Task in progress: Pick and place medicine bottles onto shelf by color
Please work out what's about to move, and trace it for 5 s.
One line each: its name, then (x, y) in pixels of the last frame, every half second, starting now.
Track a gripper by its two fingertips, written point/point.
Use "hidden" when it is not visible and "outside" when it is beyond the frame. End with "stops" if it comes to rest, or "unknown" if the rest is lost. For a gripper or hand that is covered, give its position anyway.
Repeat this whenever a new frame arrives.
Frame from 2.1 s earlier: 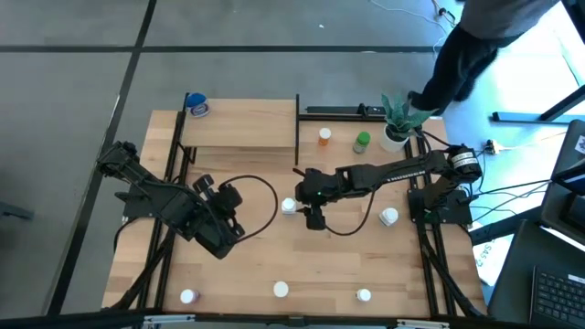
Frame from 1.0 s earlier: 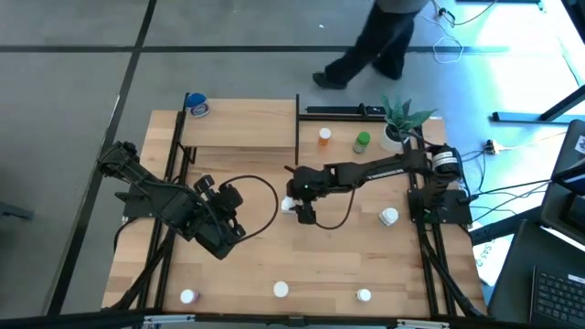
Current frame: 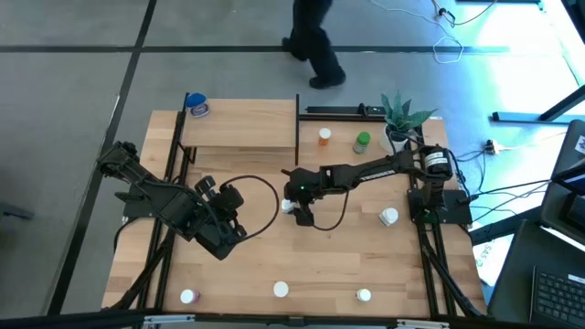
white medicine bottle: (288, 207) (288, 207) (283, 202) (280, 185) (282, 145) (283, 117) (282, 112) (284, 110) stops
robot's left gripper: (239, 204)/(239, 204) (239, 204)/(239, 204) (239, 204)/(239, 204) (235, 198)/(235, 198) (222, 178)/(222, 178) (221, 171)/(221, 171) (222, 170)/(222, 170) (221, 170)/(221, 170) (221, 170)/(221, 170) (221, 170)/(221, 170) (216, 182)/(216, 182)
robot's right gripper: (288, 213)/(288, 198) (288, 210)/(288, 201) (284, 208)/(283, 198) (282, 196)/(281, 185) (278, 145)/(278, 133) (281, 118)/(282, 108) (283, 113)/(284, 104) (283, 112)/(285, 102) (283, 112)/(285, 99) (285, 104)/(287, 91) (302, 133)/(299, 118)

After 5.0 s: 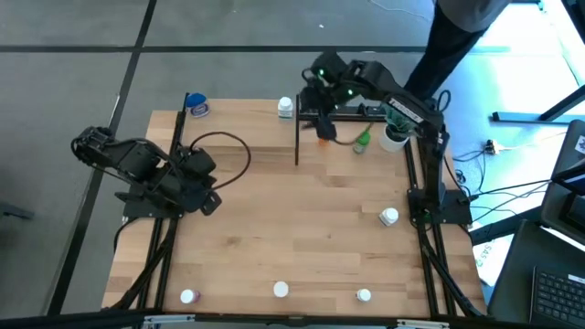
robot's left gripper: (216, 182)/(216, 182) (197, 223)/(197, 223) (179, 265)/(179, 265) (176, 277)/(176, 277) (175, 286)/(175, 286) (177, 290)/(177, 290) (182, 287)/(182, 287) (182, 286)/(182, 286) (183, 283)/(181, 293) (185, 285)/(181, 301) (186, 292)/(183, 308)
robot's right gripper: (302, 133)/(299, 118) (316, 185)/(306, 170) (318, 205)/(307, 189) (304, 232)/(294, 216) (293, 239)/(284, 223) stops

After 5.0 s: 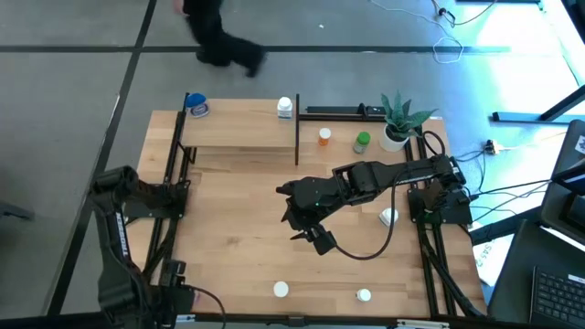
robot's left gripper: (186, 292)/(183, 308) (189, 290)/(186, 306) (186, 287)/(185, 305) (186, 285)/(186, 302) (186, 285)/(186, 302) (184, 284)/(184, 301) (187, 279)/(188, 296) stops

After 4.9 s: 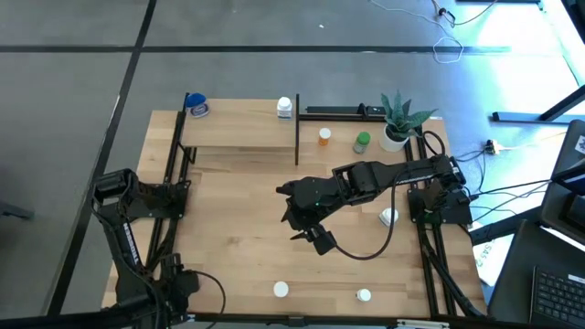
pink bottle with white cap: hidden hidden hidden hidden hidden hidden hidden (201, 247) (204, 215) (213, 182) (211, 151)
robot's left gripper: (187, 277)/(190, 293) (188, 276)/(190, 291) (189, 275)/(192, 291) (189, 274)/(192, 289) (189, 275)/(191, 288) (190, 273)/(193, 284) (197, 270)/(198, 282) (200, 248)/(200, 259) (201, 206)/(202, 217) (212, 175)/(213, 186) (208, 142)/(211, 153)
robot's right gripper: (291, 240)/(283, 223) (291, 240)/(283, 223) (291, 240)/(283, 223) (291, 240)/(283, 223) (291, 240)/(283, 223) (291, 239)/(283, 223) (291, 239)/(283, 223) (290, 240)/(281, 223) (289, 239)/(281, 222) (277, 208)/(272, 190) (272, 180)/(272, 163)

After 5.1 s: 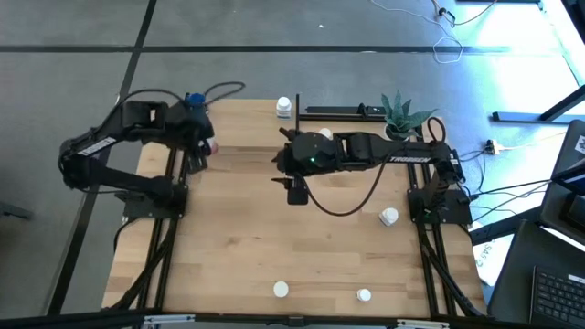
robot's left gripper: (206, 138)/(209, 148) (195, 119)/(200, 127) (190, 116)/(197, 123) (194, 116)/(201, 123) stops
robot's right gripper: (272, 180)/(272, 163) (267, 177)/(269, 159) (268, 177)/(269, 159) (268, 177)/(268, 159) (266, 175)/(267, 157) (267, 168)/(269, 150) stops

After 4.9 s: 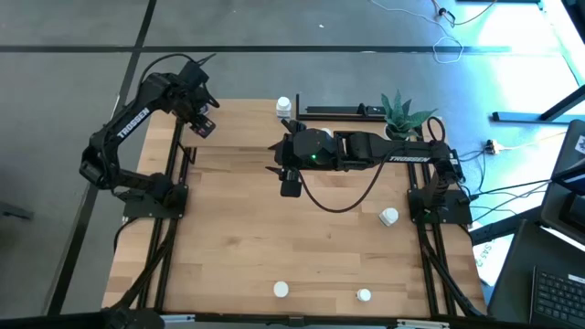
robot's left gripper: (193, 119)/(201, 126) (192, 117)/(202, 125) (192, 117)/(202, 125) (192, 114)/(201, 122) (191, 112)/(200, 121) (195, 113)/(204, 122) (201, 124)/(208, 135) (212, 157)/(214, 169) (218, 177)/(217, 191) (215, 188)/(213, 203) (213, 195)/(211, 210)
robot's right gripper: (267, 167)/(269, 150) (267, 167)/(269, 150) (267, 167)/(269, 150) (267, 168)/(269, 150) (267, 168)/(269, 150) (267, 168)/(269, 150) (267, 168)/(269, 150) (266, 167)/(269, 149) (267, 172)/(269, 154) (297, 181)/(300, 164) (313, 197)/(314, 180)

